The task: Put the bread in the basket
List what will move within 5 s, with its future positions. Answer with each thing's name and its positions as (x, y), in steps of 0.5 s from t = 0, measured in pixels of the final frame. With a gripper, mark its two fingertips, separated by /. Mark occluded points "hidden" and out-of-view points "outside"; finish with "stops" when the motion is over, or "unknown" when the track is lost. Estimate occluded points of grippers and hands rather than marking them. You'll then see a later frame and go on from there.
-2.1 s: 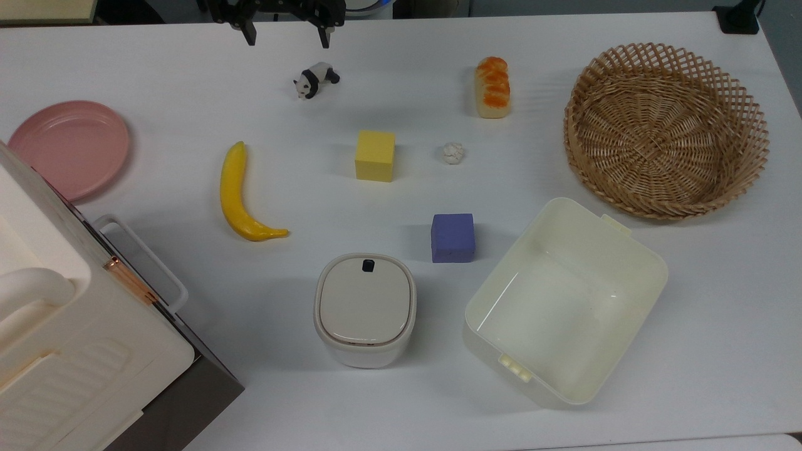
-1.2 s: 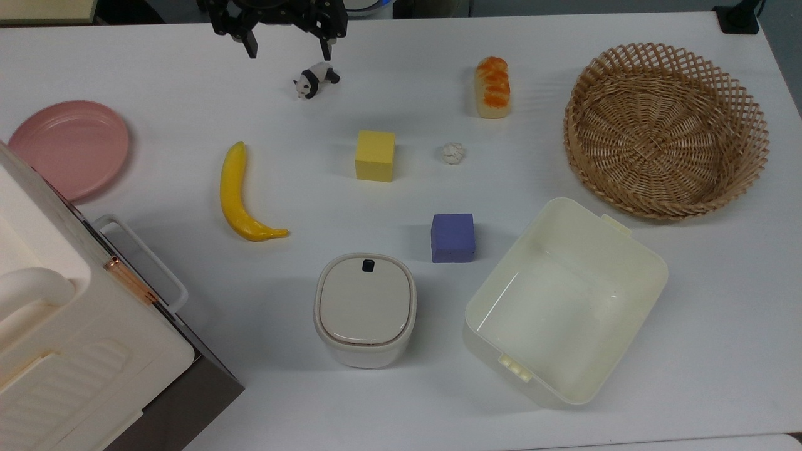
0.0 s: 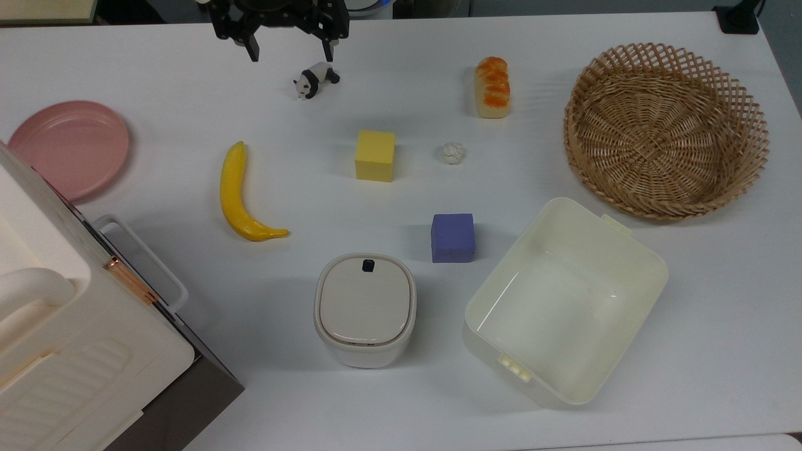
gripper: (259, 55)/(328, 56) (279, 59)/(347, 57) (314, 37)/(379, 31) (361, 3)/outside outside (439, 40)/(492, 35) (464, 67)/(514, 64) (466, 69)/(514, 65) (470, 71)/(516, 66) (469, 83)/(514, 78) (475, 85)/(504, 83)

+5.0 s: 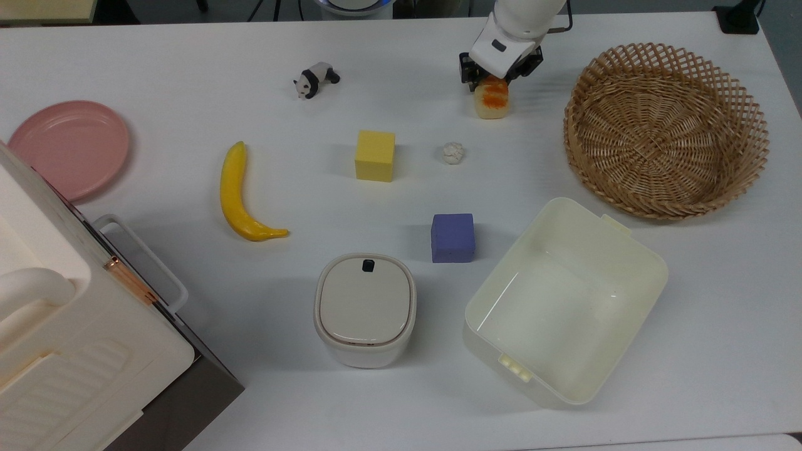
bread loaf: (491, 88) (492, 89) (490, 77) (479, 54) (456, 46) (413, 46) (379, 62) (369, 70) (388, 83) (461, 86) (540, 67)
gripper: (474, 85)/(504, 83) (478, 85)/(502, 83) (476, 73)/(501, 71) (463, 46)/(490, 44) (441, 42)/(472, 40) (395, 44)/(429, 41) (358, 61)/(393, 59) (349, 66)/(384, 64) (360, 75)/(395, 72) (438, 90)/(471, 84) (516, 66)/(547, 57)

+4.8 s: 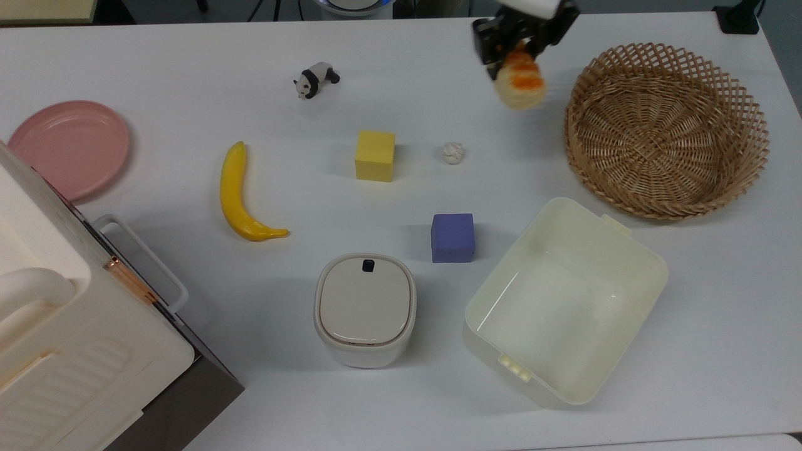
bread loaf: (516, 76) (573, 54) (609, 38) (629, 43) (636, 70) (635, 97) (632, 119) (628, 128) stops
gripper: (493, 75)/(524, 66) (549, 54)/(577, 43) (589, 38)/(613, 26) (609, 43)/(632, 31) (617, 69)/(639, 57) (618, 108)/(639, 98) (615, 117)/(636, 106) (602, 125)/(638, 107) (611, 121)/(650, 104) (616, 68)/(664, 49) (600, 16)/outside

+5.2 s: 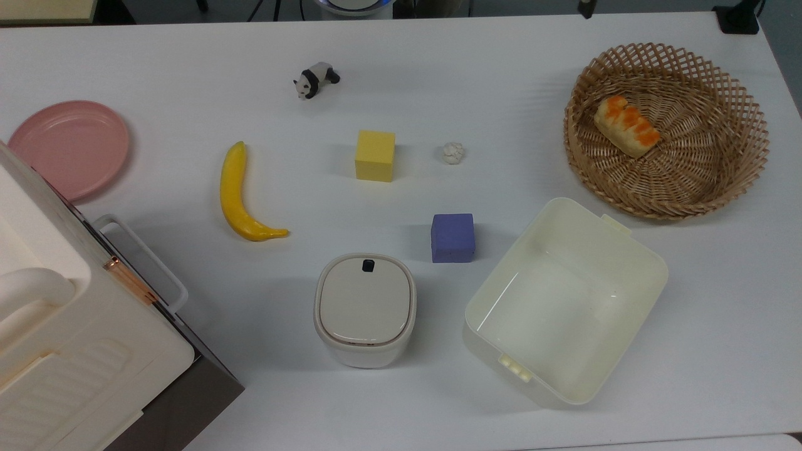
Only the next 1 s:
gripper: (586, 14)/outside (519, 35)/(581, 21) (379, 50)/(448, 51)

